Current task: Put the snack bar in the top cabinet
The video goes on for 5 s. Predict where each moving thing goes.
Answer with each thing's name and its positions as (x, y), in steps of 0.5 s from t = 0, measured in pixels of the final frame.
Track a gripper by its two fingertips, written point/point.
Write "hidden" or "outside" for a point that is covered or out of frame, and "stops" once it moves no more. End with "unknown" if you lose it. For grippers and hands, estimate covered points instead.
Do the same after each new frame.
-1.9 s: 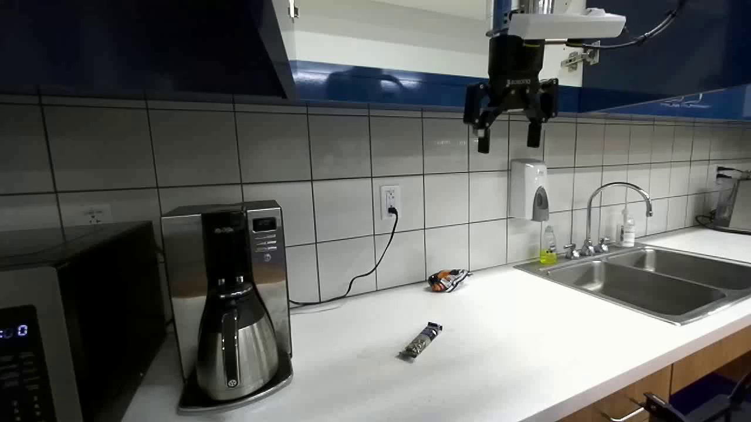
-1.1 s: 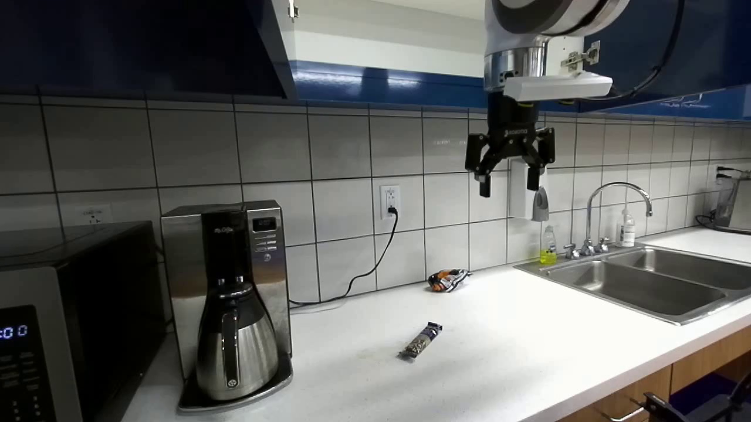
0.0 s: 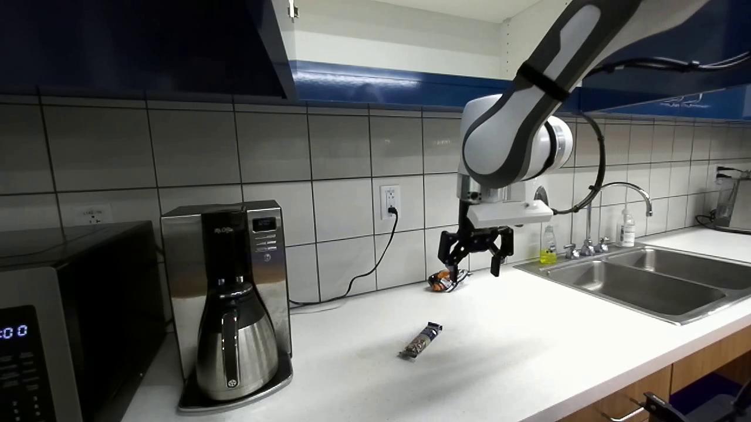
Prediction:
gripper: (492, 274)/(455, 281) (471, 291)/(437, 298) (455, 306)/(423, 315) (440, 317)/(409, 327) (440, 317)/(409, 327) (444, 316)/(410, 321) (452, 321)/(417, 319) (451, 327)/(417, 323) (445, 330)/(412, 326) (442, 336)/(409, 331) (433, 339)/(414, 336)

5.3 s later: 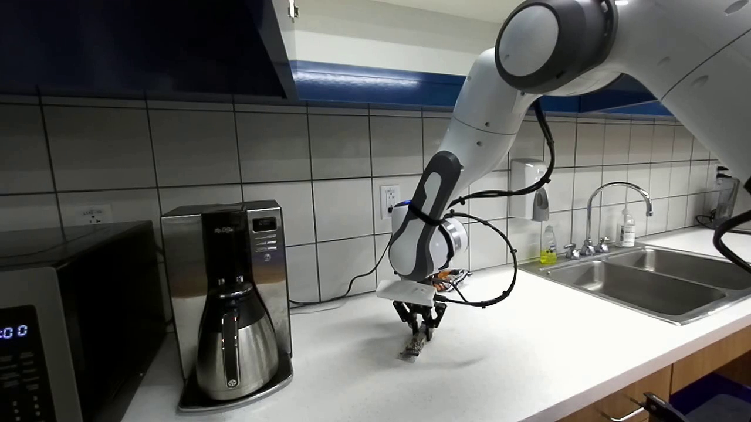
dark wrapped snack bar: (418, 340) (419, 339) (417, 321) (422, 309) (435, 304) (451, 300) (467, 297) (467, 275) (450, 217) (436, 148) (428, 103)
gripper: (429, 338)/(417, 336) (429, 337)/(417, 335) (428, 320)/(416, 318) (431, 305)/(418, 305) (439, 300)/(426, 302) (451, 295)/(439, 299) (457, 288)/(445, 293) (455, 267)/(444, 271) (443, 210)/(430, 213) (431, 139)/(418, 141) (425, 92)/(411, 93)

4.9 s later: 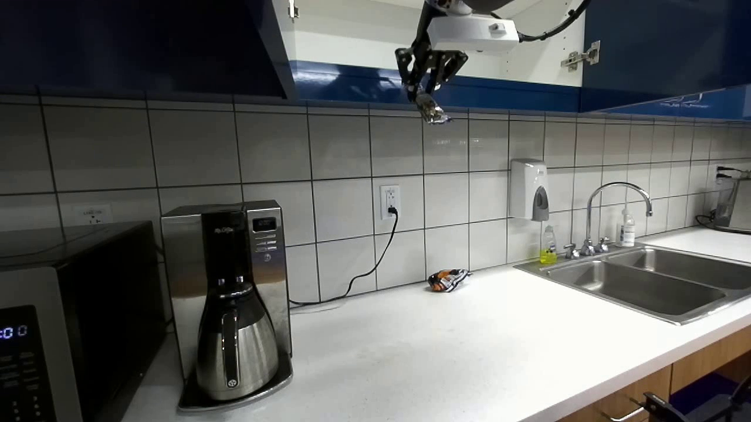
dark wrapped snack bar: (428, 108) (426, 68) (429, 57) (431, 49) (439, 37) (435, 48) (428, 62) (429, 65) stops
gripper: (425, 97)/(412, 99) (425, 59)/(411, 60) (429, 35)/(414, 36) (433, 45)/(419, 46) (444, 36)/(430, 38) (439, 48)/(426, 50) (432, 62)/(419, 64) (441, 57)/(410, 62) (441, 54)/(406, 58) (437, 55)/(401, 59) (443, 41)/(404, 42)

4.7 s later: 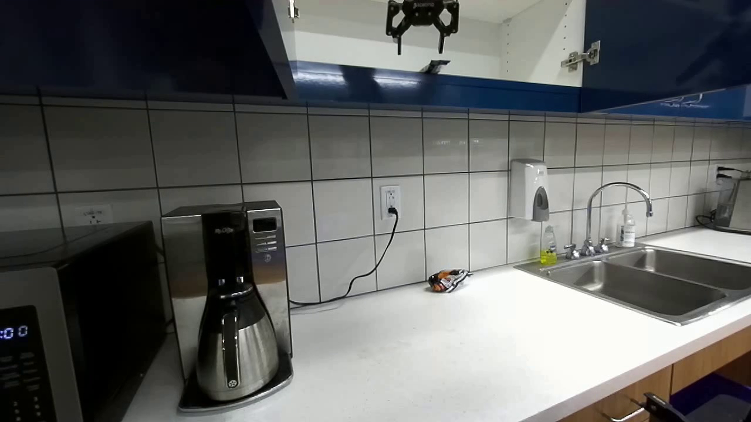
gripper: (438, 50)/(401, 52) (449, 35)/(409, 36) (474, 51)/(431, 52) (488, 110)/(445, 112) (491, 172)/(450, 175) (495, 218)/(460, 228) (490, 238)/(461, 251) (501, 239)/(470, 249) (519, 238)/(486, 245) (510, 252)/(483, 264) (497, 260)/(472, 274)

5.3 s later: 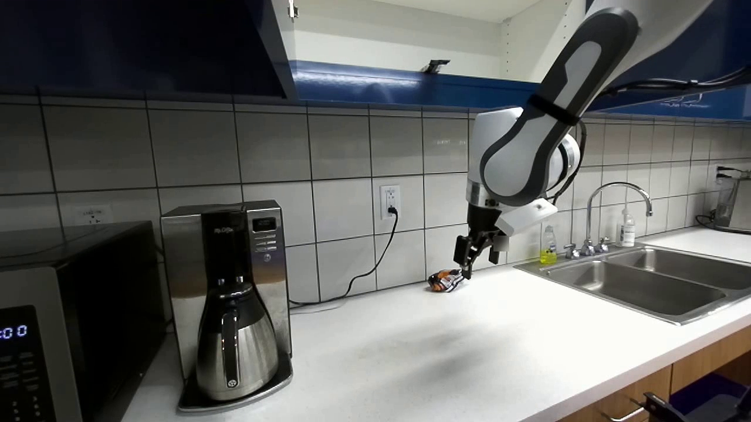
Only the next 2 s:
gripper: (491, 262)/(468, 277) (488, 262)/(466, 278) (488, 262)/(466, 278) (492, 268)/(467, 282) (502, 273)/(476, 288)

